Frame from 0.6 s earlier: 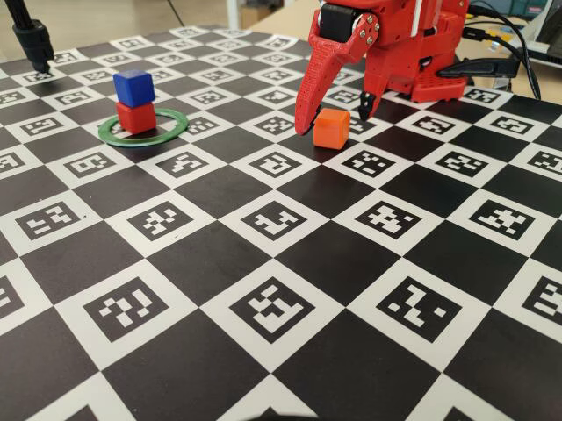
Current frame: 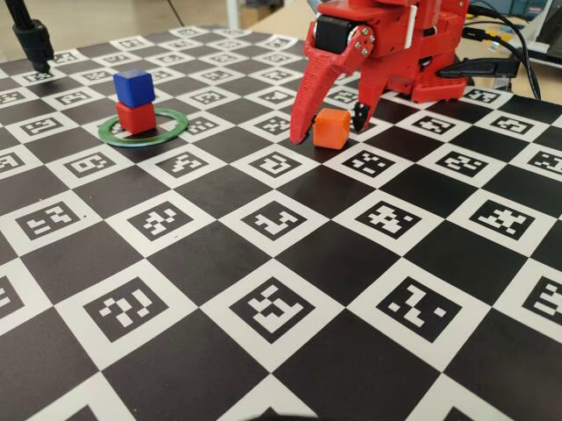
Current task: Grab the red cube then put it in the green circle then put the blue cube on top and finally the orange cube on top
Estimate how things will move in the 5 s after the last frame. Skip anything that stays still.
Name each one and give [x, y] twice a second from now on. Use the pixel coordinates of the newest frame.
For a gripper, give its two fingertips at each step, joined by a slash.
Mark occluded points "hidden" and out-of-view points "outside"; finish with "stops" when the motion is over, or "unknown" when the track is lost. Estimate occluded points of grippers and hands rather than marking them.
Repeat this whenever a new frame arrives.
orange cube: [331, 129] [331, 129] [331, 129] [331, 129] [331, 129] [333, 128] [313, 102] [277, 60] [242, 17] [185, 4] [134, 18]
red robot gripper: [297, 143]/[357, 132] [295, 146]/[351, 131] [296, 150]/[345, 131] [306, 153]/[340, 131] [315, 152]/[338, 131] [322, 148]/[339, 130] [301, 119]/[319, 105] [262, 74]/[286, 62] [224, 29]/[254, 20] [164, 16]/[200, 11] [112, 33]/[151, 30]

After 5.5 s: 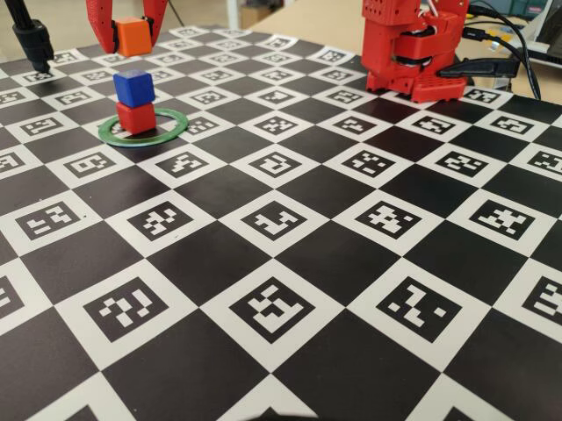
orange cube: [133, 37] [133, 52] [130, 57] stops
red robot gripper: [112, 53]/[151, 47] [113, 67]/[150, 60] [110, 73]/[148, 68] [83, 79]/[152, 71] [77, 62]/[155, 58] [70, 45]/[158, 46] [119, 0]/[194, 9] [176, 23]/[233, 29] [234, 61]/[264, 64] [292, 100]/[296, 98] [320, 109]/[317, 108]

